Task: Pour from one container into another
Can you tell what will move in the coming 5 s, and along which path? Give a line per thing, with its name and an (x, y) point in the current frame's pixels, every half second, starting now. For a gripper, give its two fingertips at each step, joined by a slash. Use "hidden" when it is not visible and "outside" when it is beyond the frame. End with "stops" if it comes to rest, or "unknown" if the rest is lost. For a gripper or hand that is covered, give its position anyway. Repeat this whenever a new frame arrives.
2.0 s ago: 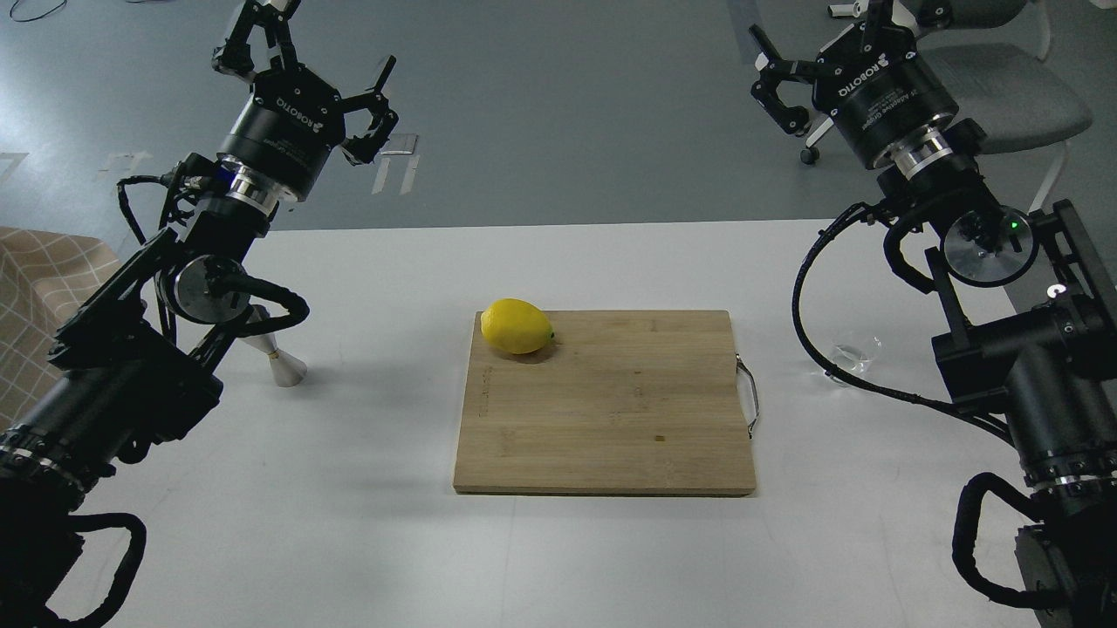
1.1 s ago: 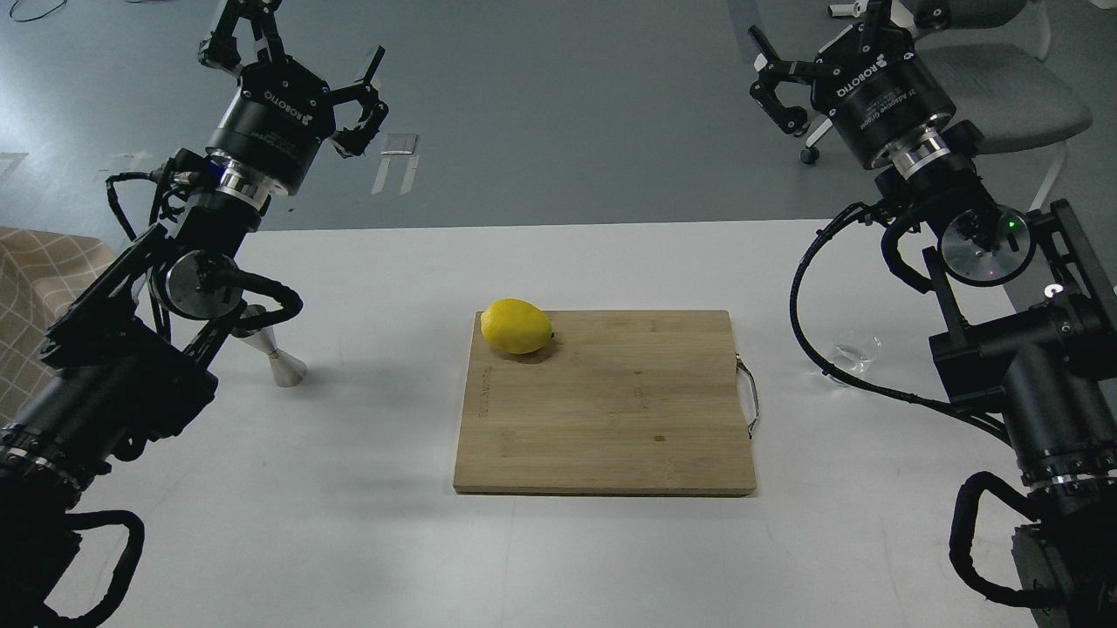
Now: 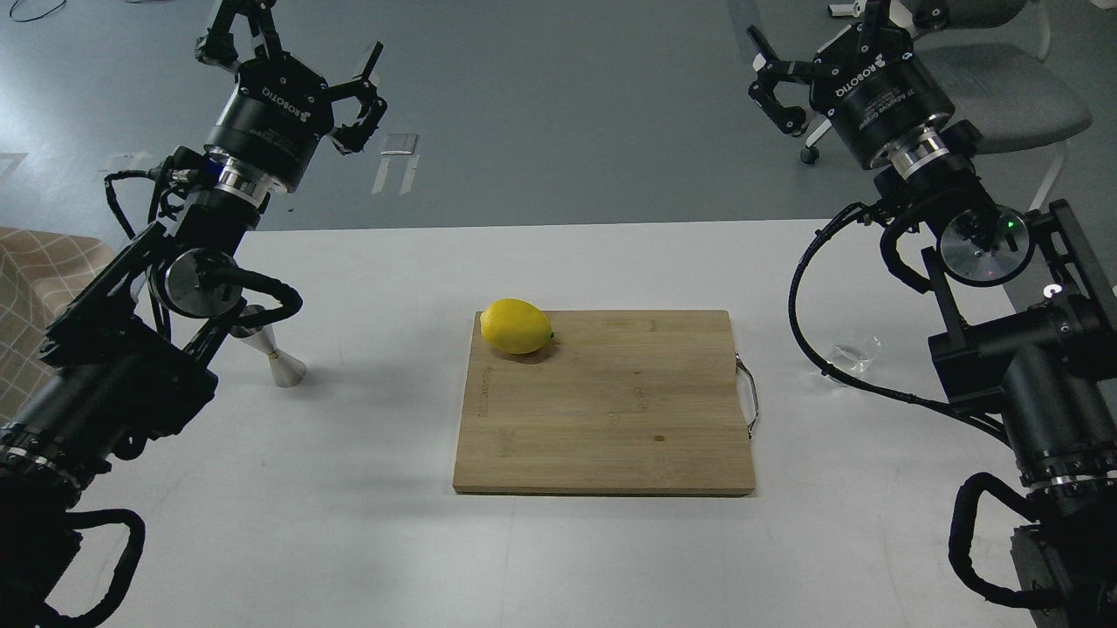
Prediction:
robot's left gripper: outside/(371, 41) outside/(370, 41) outside/(368, 41) outside/(365, 40) outside/(332, 9) outside/(265, 13) (231, 203)/(168, 178) (222, 393)/(163, 373) (246, 415)/(188, 400) (289, 393)/(233, 381) (316, 376)/(261, 366)

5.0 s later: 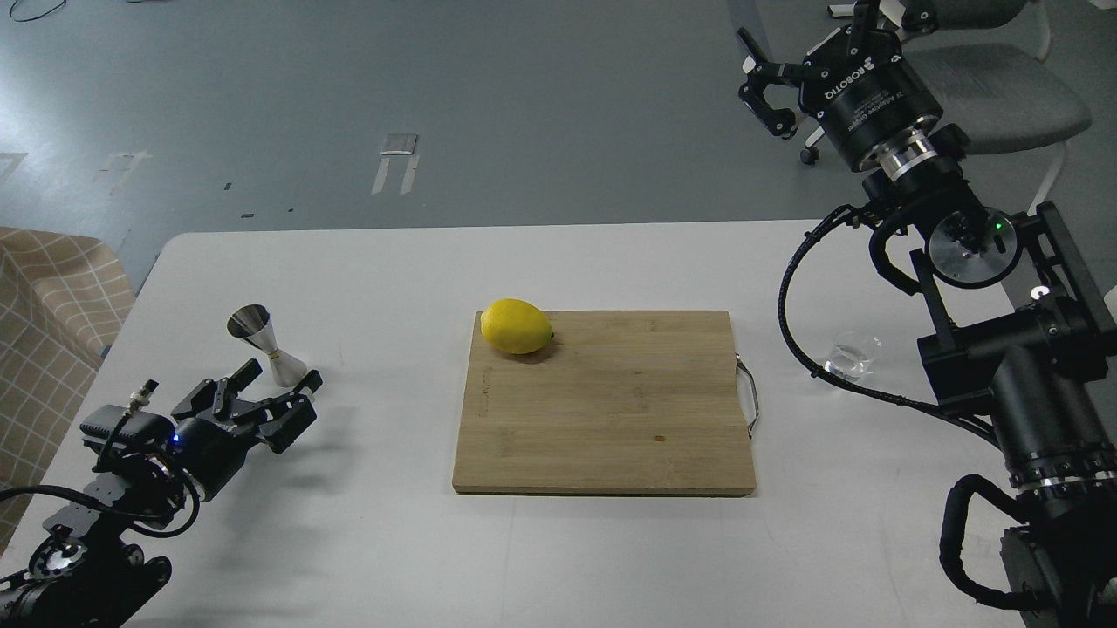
steel jigger: (269, 347) (269, 347) (269, 347) (273, 315) (300, 211) (435, 142) (586, 211) (662, 298) (656, 331) (638, 359) (625, 356)
robot's left gripper: (316, 376)/(261, 366) (304, 356)/(253, 349) (296, 340)/(267, 336) (287, 320)/(280, 319) (298, 204)/(290, 202) (440, 124)/(432, 120) (622, 196)/(615, 189) (696, 323)/(690, 313) (676, 329)/(671, 320) (655, 366)/(651, 357) (641, 362)/(637, 353)
robot's right gripper: outside/(744, 29) outside/(744, 29) outside/(744, 30) outside/(745, 30) outside/(745, 30) outside/(754, 26) outside/(764, 21) outside/(772, 17) stops

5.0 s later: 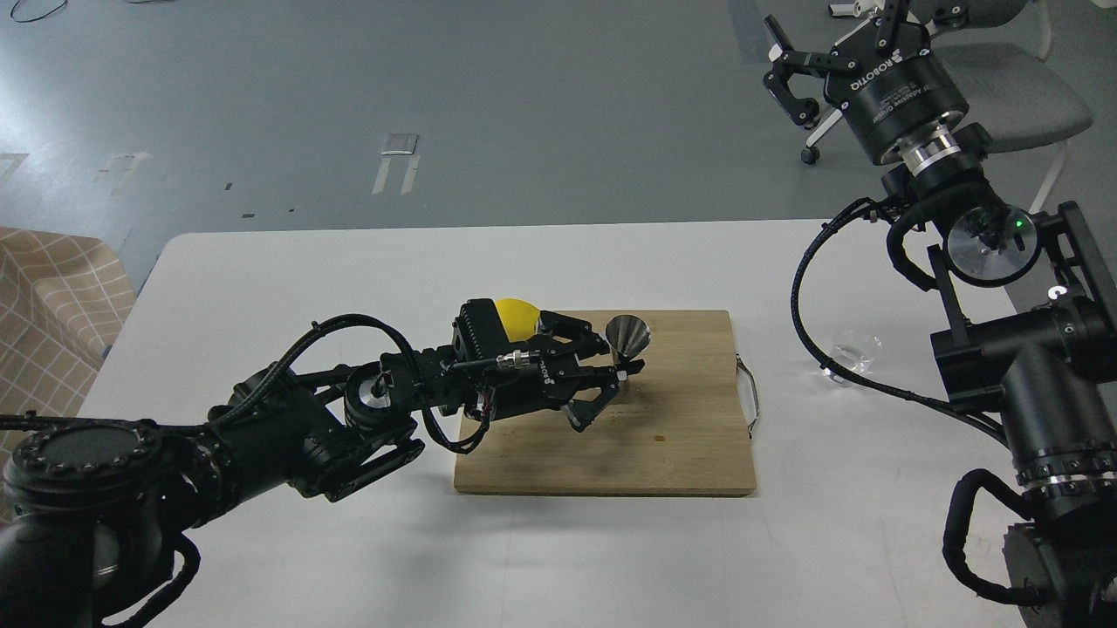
robot's left gripper: (640, 362)/(636, 353) (626, 363)/(621, 353) (630, 379)/(608, 336) (629, 380)/(602, 330) (615, 385)/(588, 336) (592, 390)/(565, 342) (570, 397)/(543, 350) (511, 372)/(481, 329) (363, 173)/(320, 176) (308, 11)/(344, 79) (283, 14)/(354, 78)

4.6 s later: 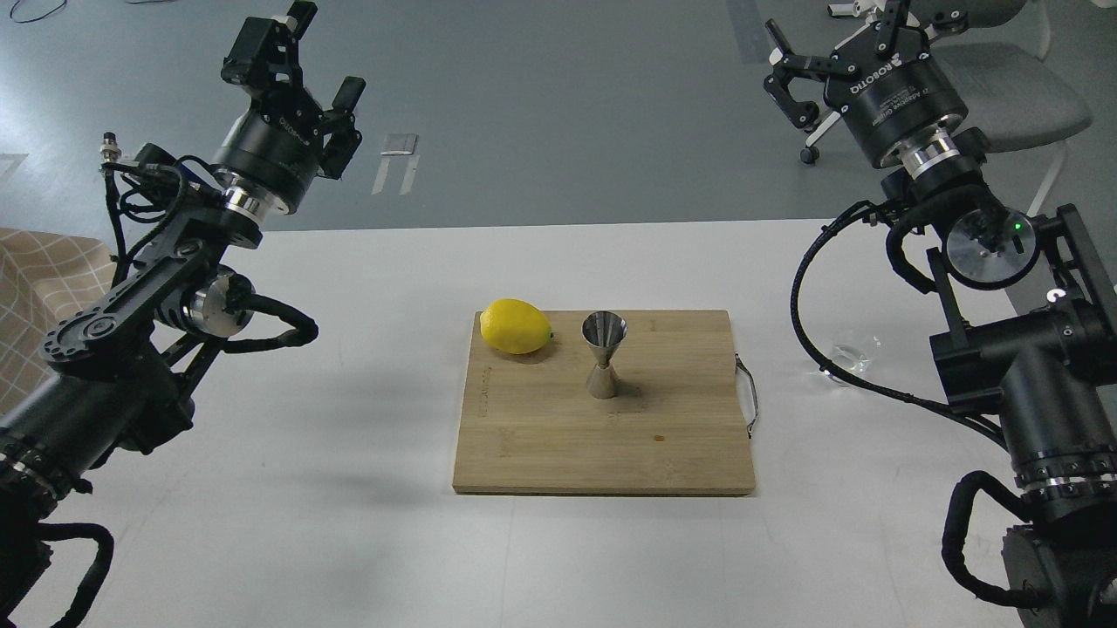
robot's left gripper: (305, 6)/(352, 76) (283, 16)/(354, 79) (290, 24)/(360, 87) (294, 27)/(363, 89) (296, 35)/(364, 96) (296, 40)/(364, 101) (300, 45)/(367, 105) (301, 53)/(367, 113) stops
robot's right gripper: outside/(773, 20) outside/(780, 24) (951, 16)/(848, 59) (987, 66)/(880, 104) (996, 90)/(889, 124) (1009, 162)/(907, 188) (1018, 241)/(919, 261) (1002, 305)/(911, 317) (959, 351)/(879, 360) (953, 372)/(875, 379) (929, 368)/(855, 377)

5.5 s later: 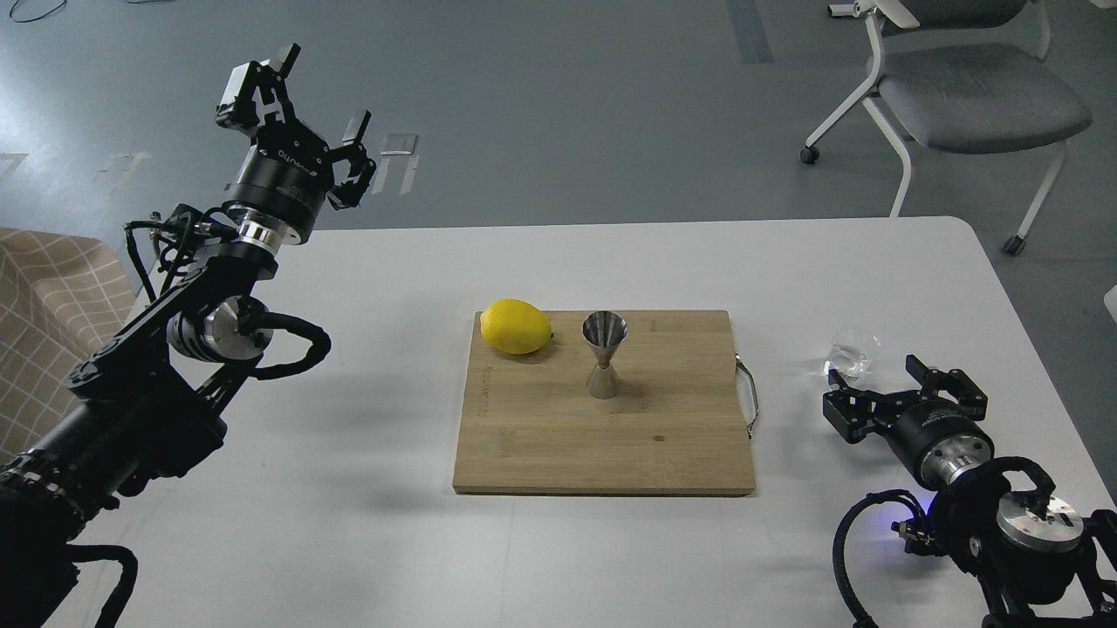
small clear glass cup: (852, 358) (852, 358) (852, 358) (852, 358) (852, 358) (852, 358) (853, 358) (859, 356) (859, 351) (856, 336) (835, 308)
robot's right gripper: (906, 364)/(835, 375) (902, 360)/(831, 371) (894, 353)/(825, 367) (888, 352)/(821, 366) (887, 342)/(824, 355) (885, 343)/(824, 355) (878, 345)/(830, 354) (873, 346)/(835, 353) (869, 343)/(837, 349) (868, 329)/(836, 336) (844, 300)/(813, 308)

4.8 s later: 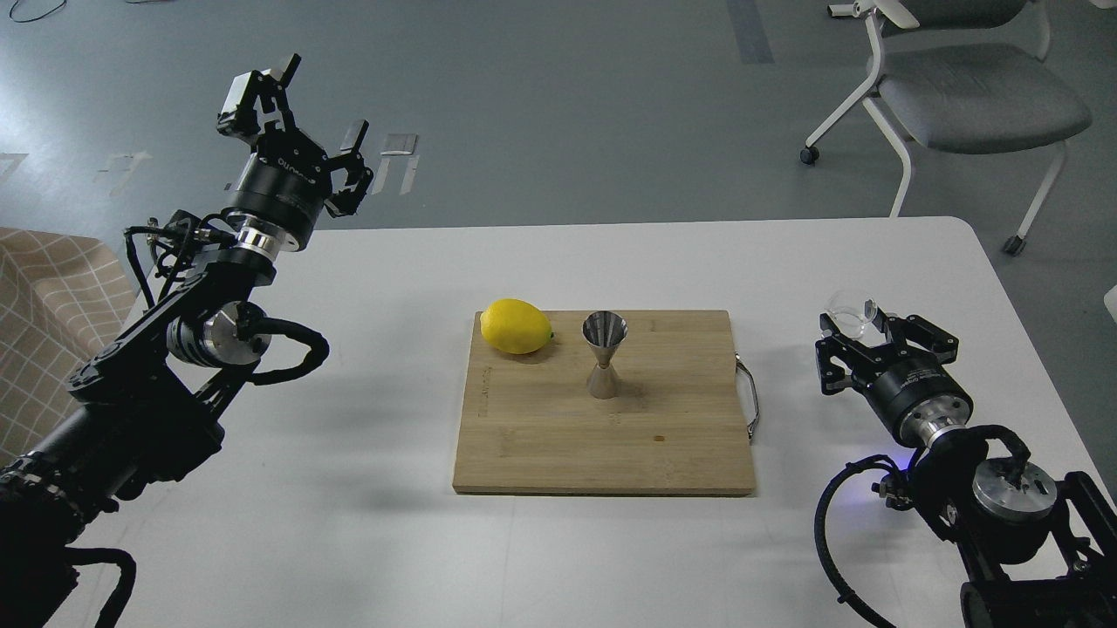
small clear glass cup: (852, 319) (797, 295) (736, 274) (698, 265) (677, 272) (677, 259) (666, 262) (670, 263) (665, 273) (658, 282) (650, 280)
robot's right gripper: (863, 311)/(831, 318) (806, 280)/(776, 291) (754, 259)/(725, 274) (708, 253)/(680, 272) (685, 257)/(658, 278) (683, 244)/(656, 268) (669, 245)/(643, 271) (678, 246)/(652, 273) (669, 256)/(645, 284) (663, 264)/(641, 293) (657, 258)/(636, 289)

